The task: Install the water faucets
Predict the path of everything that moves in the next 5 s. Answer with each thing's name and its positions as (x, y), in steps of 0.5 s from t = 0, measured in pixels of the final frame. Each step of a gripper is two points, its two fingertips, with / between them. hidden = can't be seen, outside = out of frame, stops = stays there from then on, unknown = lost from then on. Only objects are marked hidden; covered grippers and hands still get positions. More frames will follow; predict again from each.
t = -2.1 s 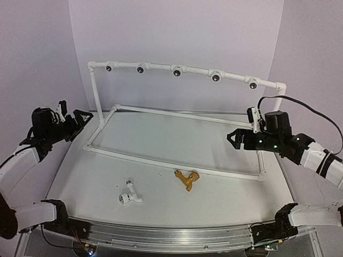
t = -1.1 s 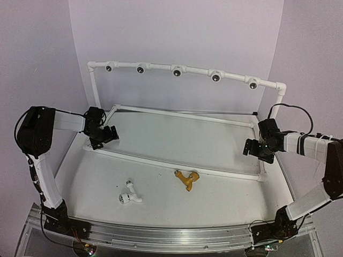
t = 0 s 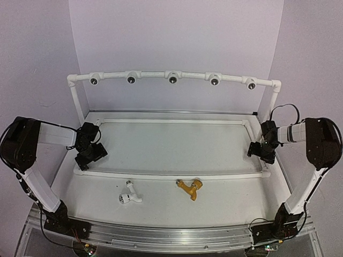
white pipe frame with sockets: (173, 123) (156, 119) (153, 118) stops
orange faucet: (190, 188) (190, 188) (190, 188) (190, 188) (190, 188) (190, 188) (190, 188) (191, 186) (193, 159) (193, 144) (192, 142)
left gripper: (107, 154)/(88, 168) (104, 148)/(87, 161) (115, 142)/(101, 152) (140, 143)/(126, 153) (150, 148)/(135, 158) (155, 154)/(138, 162) (148, 147)/(132, 153) (153, 143)/(137, 150) (172, 139)/(160, 145) (186, 139)/(176, 144) (186, 142)/(177, 146)
right gripper: (248, 155)/(262, 160) (234, 143)/(249, 147) (211, 160)/(229, 164) (195, 171)/(214, 178) (191, 176)/(209, 186) (189, 180)/(206, 194) (186, 181)/(200, 194) (187, 179)/(200, 188) (190, 150)/(198, 157) (190, 134)/(196, 140) (189, 131)/(196, 138)

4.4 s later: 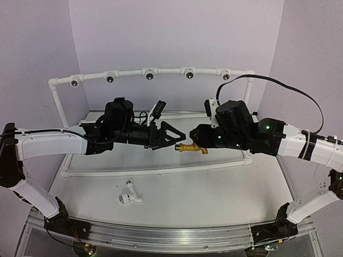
orange faucet: (193, 145) (193, 143) (192, 142) (189, 140) (181, 132) (174, 123) (175, 124) (175, 121) (183, 121) (203, 124) (230, 108)
left gripper: (186, 138)/(176, 143) (186, 141)/(177, 145) (184, 143)/(179, 146) (180, 140)/(177, 142) (169, 131)/(167, 134) (160, 124)/(159, 126) (160, 124)/(159, 126) (160, 121)/(159, 124) (158, 116)/(153, 122) (156, 106)/(144, 116) (156, 82)/(140, 94)
right gripper: (190, 134)/(197, 141) (189, 132)/(196, 138) (189, 131)/(195, 138) (185, 130)/(193, 136) (184, 126)/(192, 131) (183, 122)/(189, 127) (173, 120)/(180, 127) (171, 119)/(175, 125) (177, 123)/(179, 126) (197, 126)/(199, 129) (226, 109)/(229, 113)

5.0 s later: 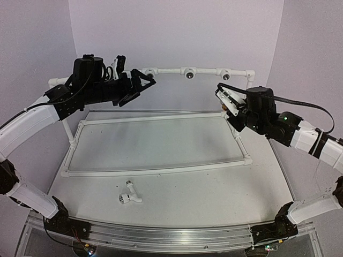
orange faucet: (230, 109) (229, 93) (227, 89) (224, 89) (223, 89) (222, 88) (223, 84) (224, 84) (223, 87) (224, 87) (226, 85)
left gripper: (155, 82)/(140, 95) (161, 73)/(145, 84) (158, 71)/(143, 80) (157, 74)/(141, 83) (158, 74)/(144, 85) (156, 72)/(147, 81) stops
right gripper: (226, 111)/(229, 115) (230, 89)/(230, 96) (230, 84)/(229, 91) (228, 84)/(227, 91) (226, 85)/(226, 92) (226, 83)/(225, 90) (226, 80)/(226, 87) (228, 80)/(227, 86) (227, 82)/(226, 89) (228, 82)/(227, 89) (230, 81)/(229, 87)

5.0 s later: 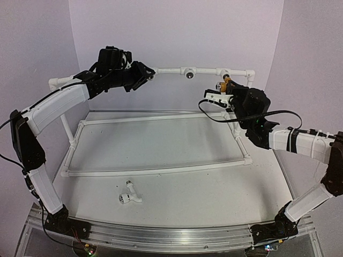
orange faucet: (226, 85) (225, 84) (225, 82) (225, 81) (225, 80) (226, 80) (227, 79) (228, 78) (230, 77) stops
right gripper: (230, 81)/(229, 87) (229, 80)/(228, 86) (228, 78)/(227, 85) (228, 78)/(226, 84) (229, 77)/(226, 83) (229, 78)/(226, 83) (230, 78)/(226, 83) (231, 79)/(226, 82) (231, 80)/(225, 82) (232, 81)/(225, 81) (232, 82)/(226, 79)

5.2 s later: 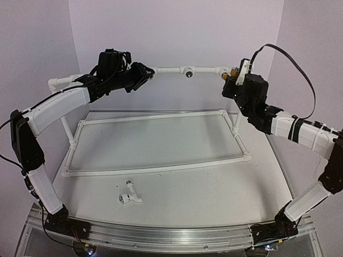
orange faucet: (232, 77) (233, 77) (233, 78) (234, 80) (234, 81) (231, 82) (230, 84) (229, 110) (228, 140) (225, 142) (224, 144)
left gripper: (154, 72)/(147, 80) (154, 72)/(147, 80) (154, 72)/(147, 80) (154, 72)/(147, 80) (154, 72)/(147, 80) (154, 71)/(147, 79) (153, 71)/(146, 79) (153, 72)/(146, 80) (153, 73)/(146, 80) (169, 102)/(162, 107) (184, 133)/(179, 135)
right gripper: (232, 82)/(227, 78) (231, 82)/(227, 78) (230, 83)/(228, 77) (229, 83)/(229, 77) (229, 84)/(230, 78) (227, 85)/(230, 78) (225, 86)/(230, 79) (229, 91)/(231, 79) (233, 96)/(232, 79) (236, 121)/(235, 108) (238, 146)/(239, 137)

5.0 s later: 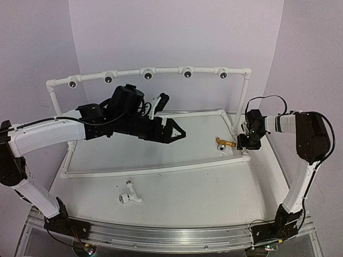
white pipe frame with sockets: (151, 117) (153, 122) (154, 126) stops
orange faucet: (224, 144) (225, 145) (226, 145) (226, 145) (226, 145) (226, 145) (217, 146) (204, 132) (200, 123) (202, 120) (204, 117)
left gripper: (185, 135)/(180, 137) (186, 144)/(179, 146) (184, 151)/(176, 153) (176, 152)/(168, 154) (167, 149)/(157, 153) (166, 149)/(155, 153) (165, 147)/(156, 151) (162, 130)/(157, 129) (169, 125)/(167, 121) (183, 130)/(183, 124) (197, 134)/(198, 127)
right gripper: (238, 148)/(239, 139) (243, 161)/(244, 153) (236, 164)/(235, 156) (229, 160)/(225, 152) (228, 157)/(220, 148) (226, 155)/(219, 148) (213, 155)/(212, 147) (207, 141)/(204, 131) (206, 133)/(205, 122) (207, 131)/(210, 120) (208, 129)/(215, 117)

